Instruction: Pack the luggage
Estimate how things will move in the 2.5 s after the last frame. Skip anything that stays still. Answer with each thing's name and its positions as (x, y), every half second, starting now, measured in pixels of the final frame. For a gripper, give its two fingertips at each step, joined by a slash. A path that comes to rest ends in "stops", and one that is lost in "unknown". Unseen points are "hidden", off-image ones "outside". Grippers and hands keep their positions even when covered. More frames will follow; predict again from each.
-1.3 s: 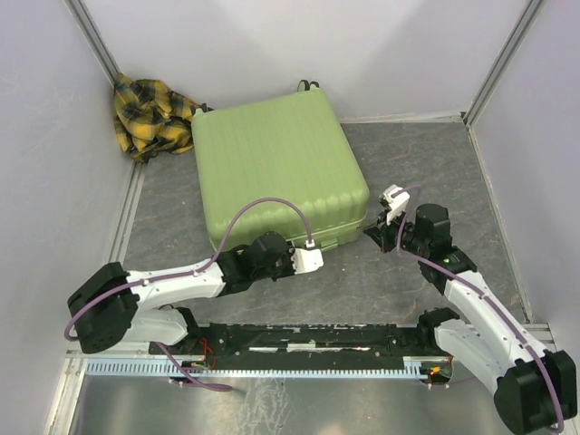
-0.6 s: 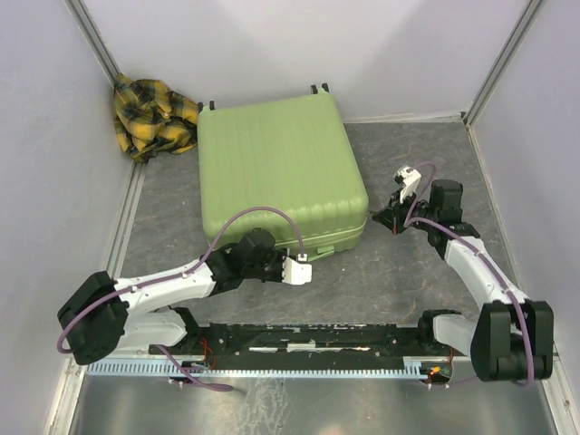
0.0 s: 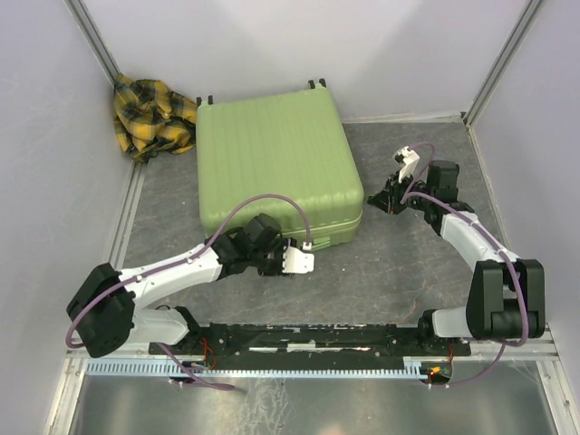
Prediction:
green hard-shell suitcase: (276, 173) (276, 173) (276, 173) (276, 173) (301, 174) (316, 177)
robot's left gripper: (285, 252)/(284, 267) (284, 209)/(291, 242) (181, 138)/(207, 142) (185, 158)/(204, 156) (220, 171)/(239, 175) (216, 187)/(242, 191)
robot's right gripper: (370, 200)/(372, 198) (374, 201)/(395, 191) (372, 151)/(395, 146) (352, 172)/(374, 164) (382, 193)/(407, 185) (395, 194)/(422, 188)

